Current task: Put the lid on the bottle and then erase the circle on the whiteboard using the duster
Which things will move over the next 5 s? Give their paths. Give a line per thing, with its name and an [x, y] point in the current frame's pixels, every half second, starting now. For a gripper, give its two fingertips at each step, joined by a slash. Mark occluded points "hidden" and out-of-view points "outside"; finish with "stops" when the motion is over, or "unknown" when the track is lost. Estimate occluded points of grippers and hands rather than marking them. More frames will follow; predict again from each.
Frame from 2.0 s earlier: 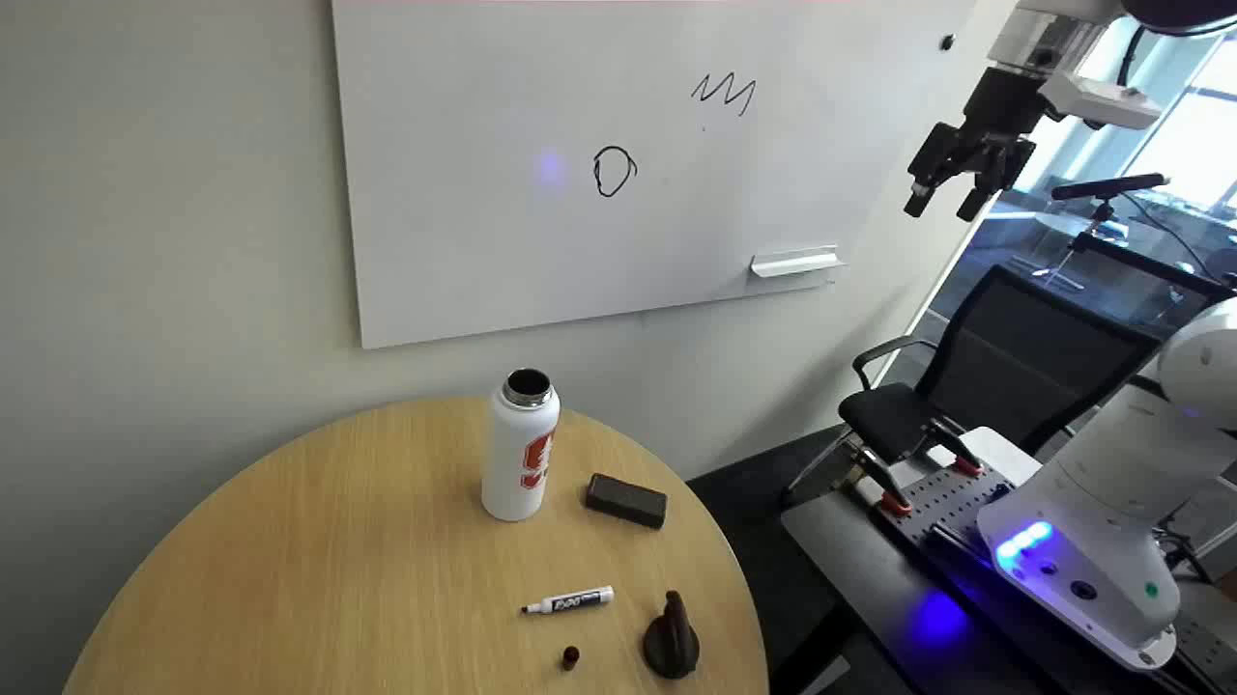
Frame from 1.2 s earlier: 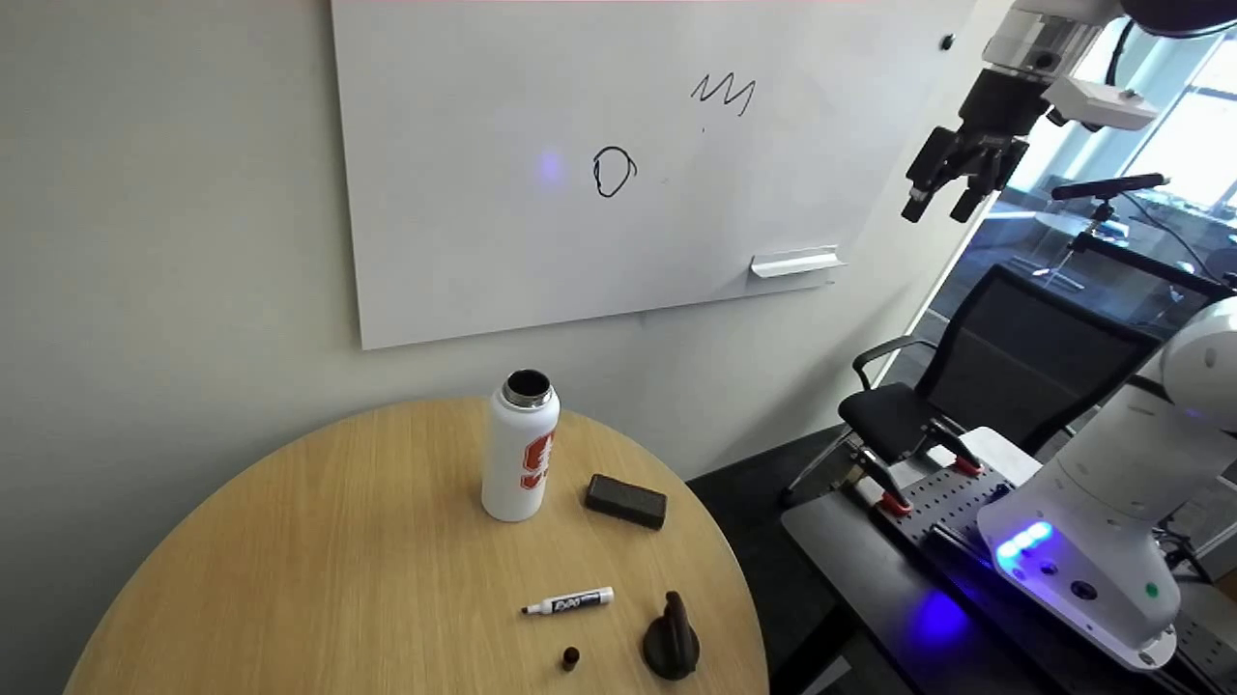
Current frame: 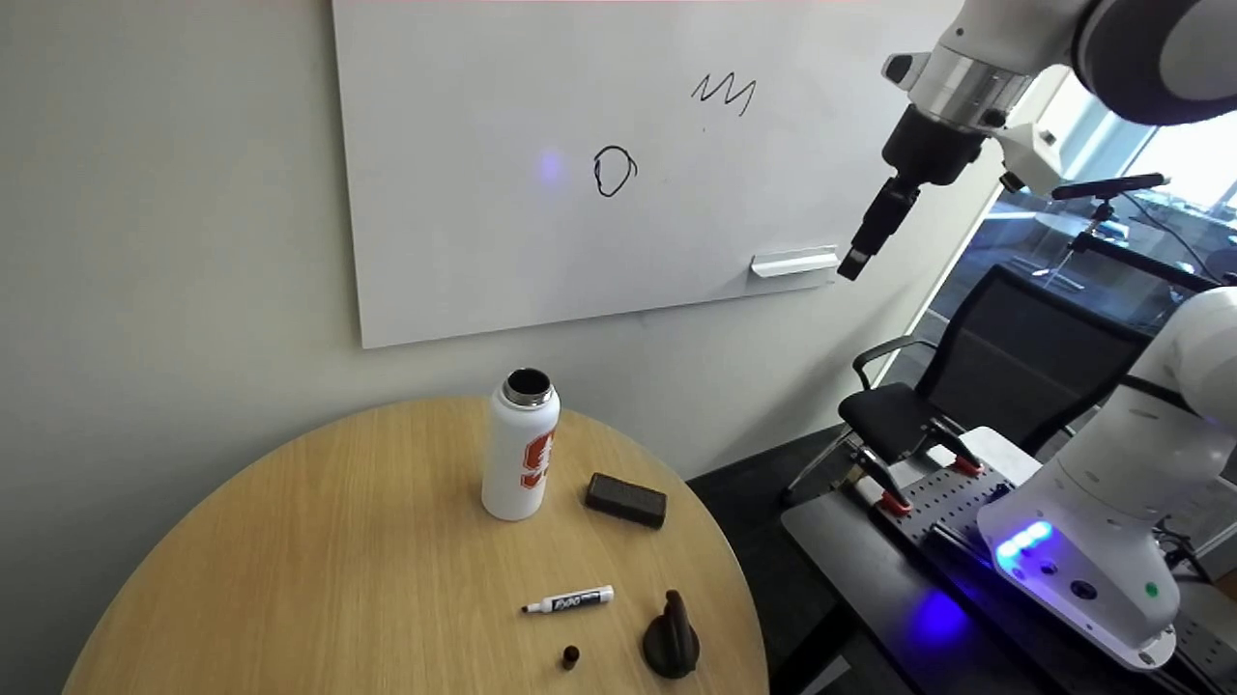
gripper: [860, 248]/[844, 276] [808, 311]/[818, 362] [801, 322]/[817, 375] [810, 392]/[812, 441] [773, 490]/[747, 534] [770, 501]/[740, 541] [760, 533]/[718, 559] [745, 576]/[694, 596] [712, 607]/[652, 624] [715, 634]/[650, 646] [714, 627]/[648, 633]

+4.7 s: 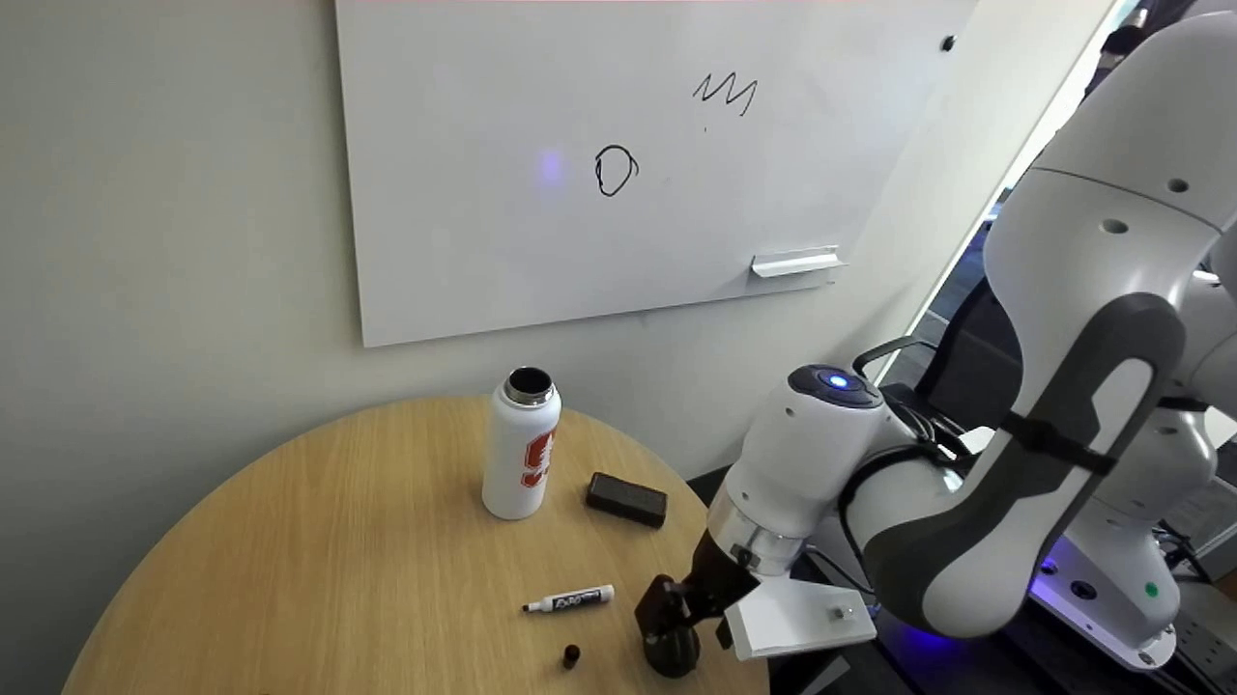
black bottle lid: [671, 637] [671, 637] [671, 637] [671, 637] [671, 639] [686, 615] [716, 546] [717, 517] [691, 459] [655, 373] [624, 298]
gripper: [717, 636]/[652, 647] [712, 619]/[647, 623] [707, 610]/[644, 612] [702, 613]/[645, 614] [684, 622]/[664, 623] [696, 616]/[682, 618] [725, 513]/[714, 521] [722, 494]/[712, 502] [696, 440]/[688, 450] [669, 320]/[666, 330] [621, 281]/[621, 292]

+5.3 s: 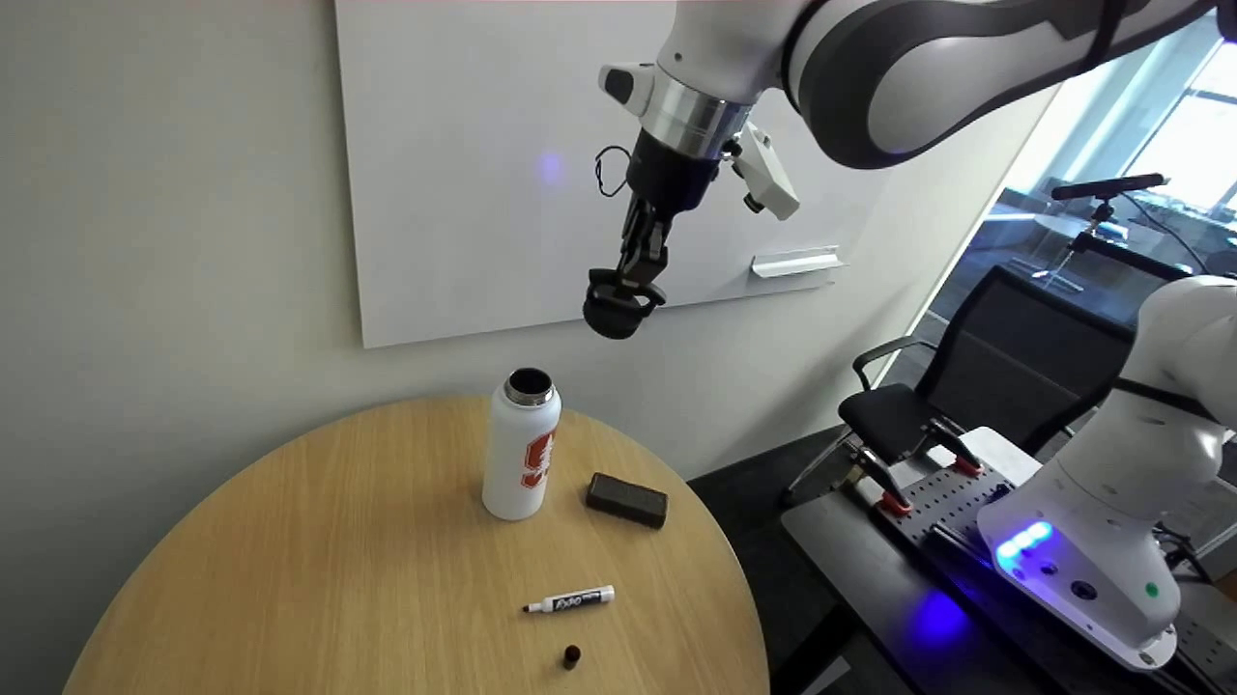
black bottle lid: [620, 303] [606, 318] [564, 332] [543, 349] [535, 357] [535, 360] [533, 361] [532, 363] stops
gripper: [619, 284]/[619, 295] [604, 299]/[605, 310] [562, 313]/[564, 323] [539, 332]/[542, 342] [525, 337]/[527, 347] [531, 338]/[533, 347] [528, 342]/[531, 352] [527, 343]/[530, 353] [527, 347]/[531, 357] [529, 348]/[533, 357] [524, 333]/[536, 361]

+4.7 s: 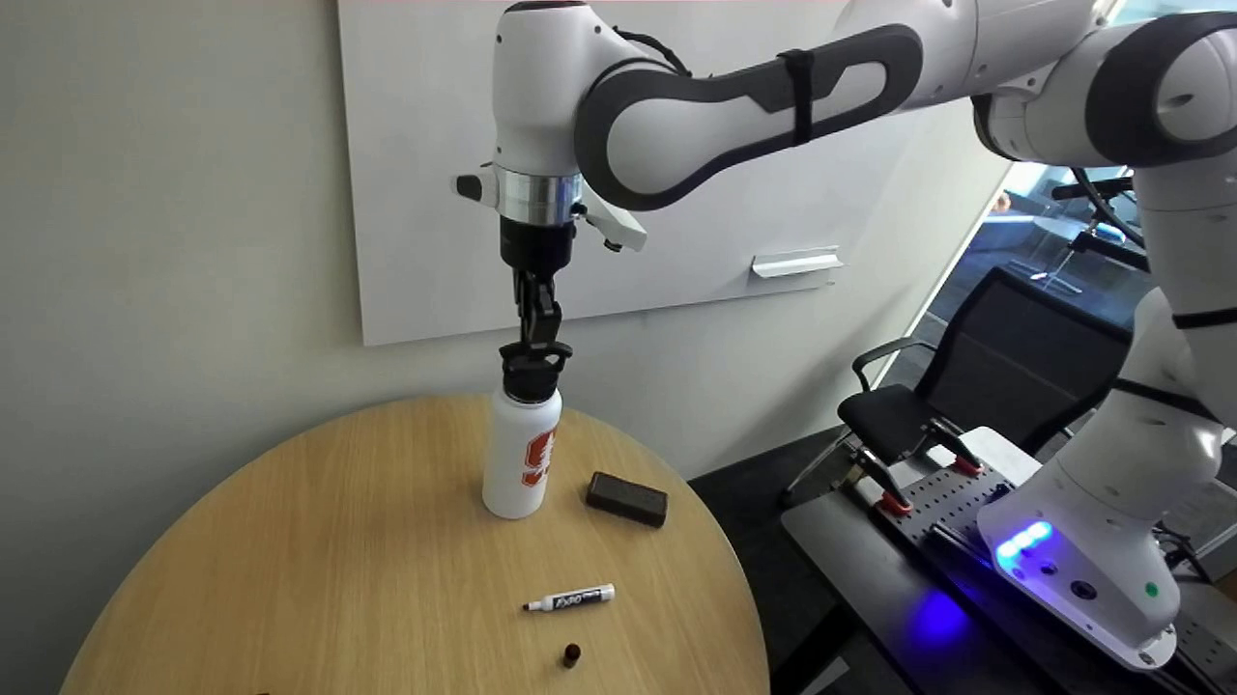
gripper: [528, 343]/[534, 359] [522, 318]/[537, 356] [555, 264]/[563, 305] [595, 295]/[591, 340] [625, 344]/[615, 390] [626, 344]/[616, 389] [657, 384]/[654, 425] [661, 429]/[660, 471] [661, 431]/[660, 473] [647, 455]/[646, 499] [647, 467]/[639, 508]

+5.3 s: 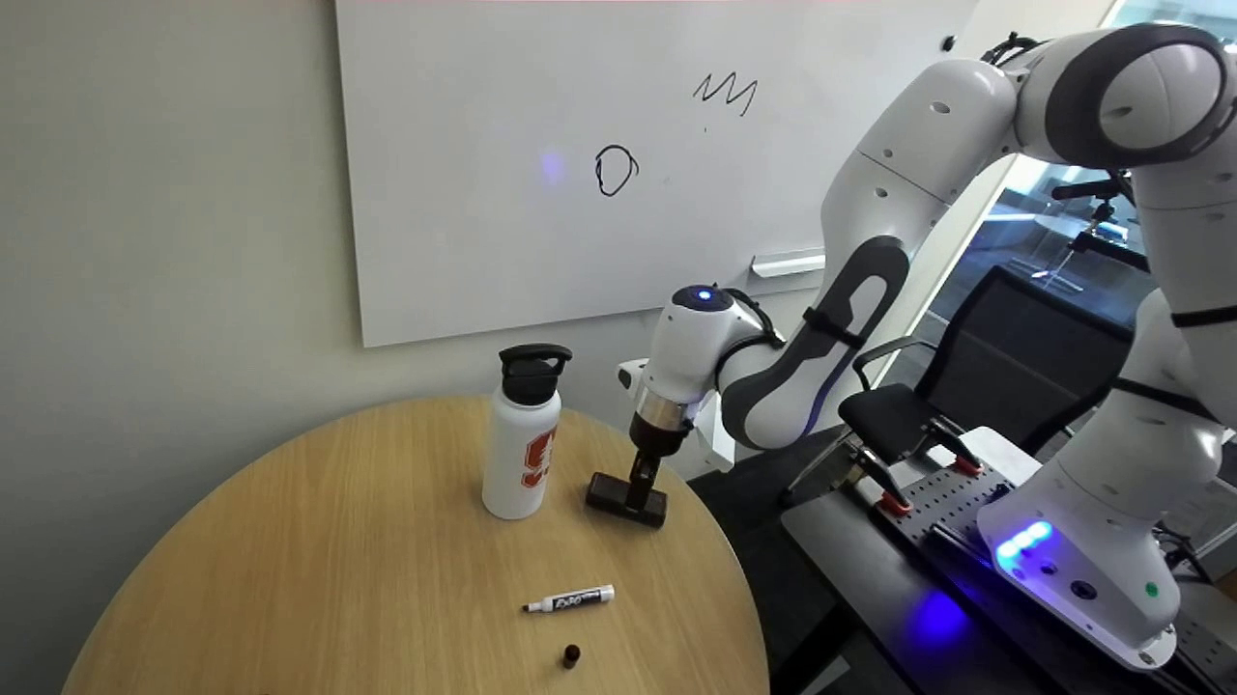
black whiteboard duster: [626, 500] [626, 500] [626, 500] [626, 500] [630, 494] [655, 463] [692, 423] [701, 397] [681, 341] [663, 253] [666, 231]
gripper: [640, 472]/[631, 513] [633, 476]/[622, 517] [629, 477]/[618, 517] [629, 481]/[619, 518] [628, 489]/[622, 512] [656, 456]/[644, 477] [696, 397]/[678, 415] [714, 402]/[696, 423] [686, 336]/[660, 345] [676, 251]/[648, 252] [675, 235]/[647, 234]

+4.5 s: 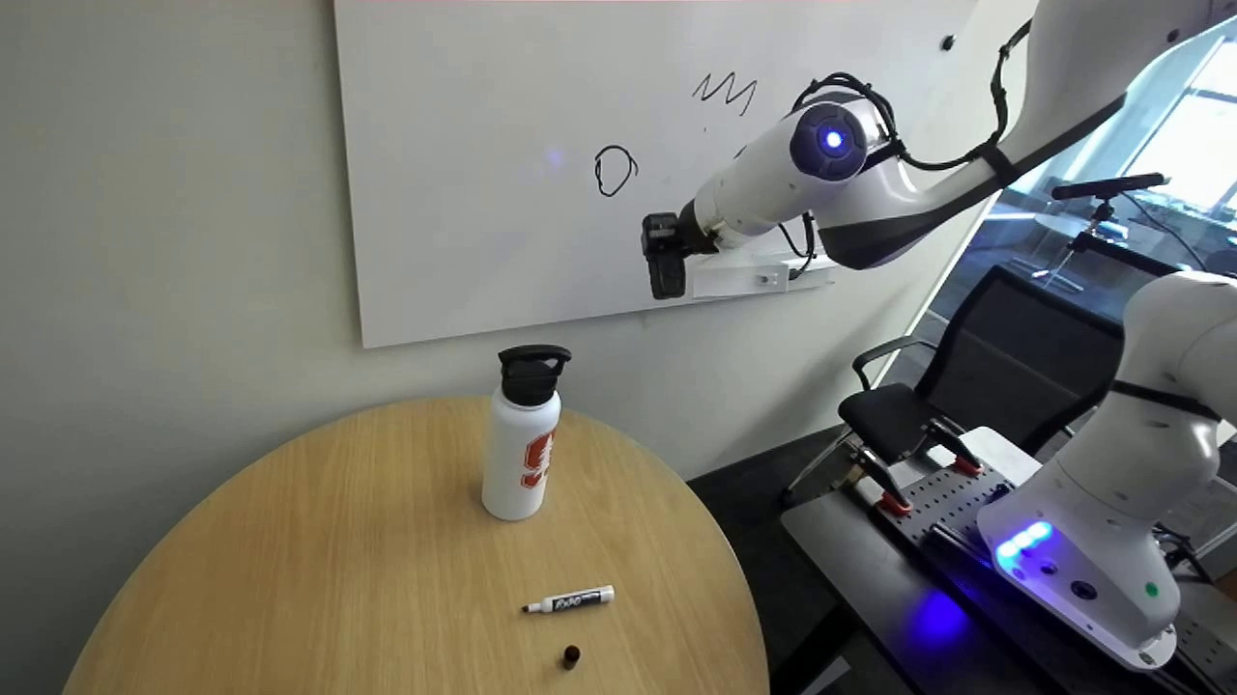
black whiteboard duster: [663, 255] [666, 233] [668, 211] [670, 189] [667, 170] [660, 163] [652, 155] [635, 158] [611, 167] [587, 176] [608, 179]
gripper: [676, 254]/[648, 255] [674, 238]/[646, 238] [689, 207]/[662, 204] [683, 183]/[655, 183] [680, 173]/[653, 175] [672, 168]/[646, 172] [666, 155]/[639, 159] [656, 154]/[631, 160] [627, 163]/[602, 172] [593, 177]/[569, 187] [610, 179]/[585, 189]

